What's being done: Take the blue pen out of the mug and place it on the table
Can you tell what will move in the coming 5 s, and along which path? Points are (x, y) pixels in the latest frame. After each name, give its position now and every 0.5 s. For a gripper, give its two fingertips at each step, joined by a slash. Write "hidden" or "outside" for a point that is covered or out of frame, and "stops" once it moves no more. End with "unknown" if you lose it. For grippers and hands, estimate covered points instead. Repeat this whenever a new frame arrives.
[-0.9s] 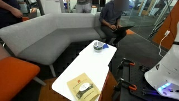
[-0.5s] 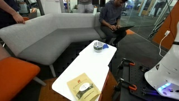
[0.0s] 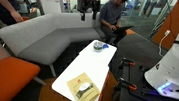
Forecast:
blue and white pen: (98, 45) (98, 45) (98, 45) (98, 45) (98, 45) (98, 45) (98, 45) (100, 45) (101, 41) (100, 43) (100, 51)
gripper: (93, 19)/(83, 20) (97, 33)/(88, 34) (104, 39)/(95, 40) (104, 39)/(95, 39) (103, 42)/(96, 41) (101, 44)/(96, 44) (99, 46)/(96, 45) (100, 44)/(99, 44) (102, 38)/(101, 38) (102, 40)/(101, 40) (101, 50)/(99, 50)

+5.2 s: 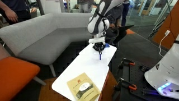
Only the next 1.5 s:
blue and white pen: (100, 55) (100, 58) (101, 59) (100, 60)
gripper: (101, 54)/(100, 54) (102, 58)/(101, 58) (102, 56)/(99, 57) (102, 49)/(95, 50)

